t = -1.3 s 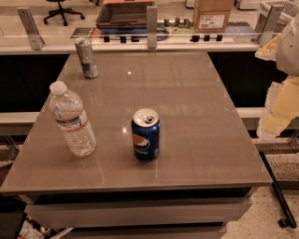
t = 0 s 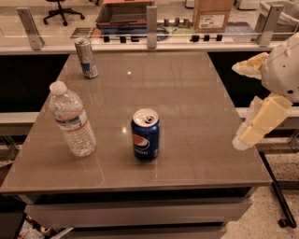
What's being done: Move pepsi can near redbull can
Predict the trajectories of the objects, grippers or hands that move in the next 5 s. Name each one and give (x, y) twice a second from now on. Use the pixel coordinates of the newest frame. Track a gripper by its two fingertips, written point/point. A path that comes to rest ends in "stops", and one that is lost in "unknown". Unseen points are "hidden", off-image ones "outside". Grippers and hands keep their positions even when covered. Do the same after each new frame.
blue Pepsi can: (146, 135) (146, 135) (146, 135) (146, 135) (146, 135) (146, 135) (145, 133) (144, 133) (143, 132) (143, 106) (141, 82)
robot gripper: (233, 68)/(235, 145) (208, 77)/(209, 149) (185, 82)/(186, 151) (161, 86)/(165, 153) (149, 91)/(154, 157) (142, 104)/(143, 145) (140, 109)/(139, 140) (138, 109)/(137, 140) (137, 108)/(136, 138) (139, 83)/(135, 108) (138, 60)/(131, 81)

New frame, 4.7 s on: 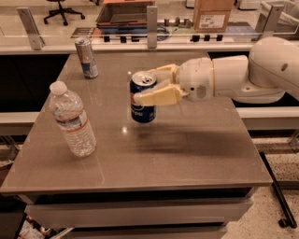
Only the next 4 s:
blue Pepsi can: (143, 97) (140, 74) (137, 50) (128, 50) (118, 54) (111, 62) (108, 66) (106, 67) (105, 66)
robot gripper: (139, 75)/(134, 98) (138, 52)/(130, 73) (136, 30)/(126, 49) (127, 31)/(117, 48) (116, 36)/(107, 53) (109, 44)/(100, 60) (106, 49)/(97, 64) (104, 49)/(95, 64) (103, 49)/(94, 63)

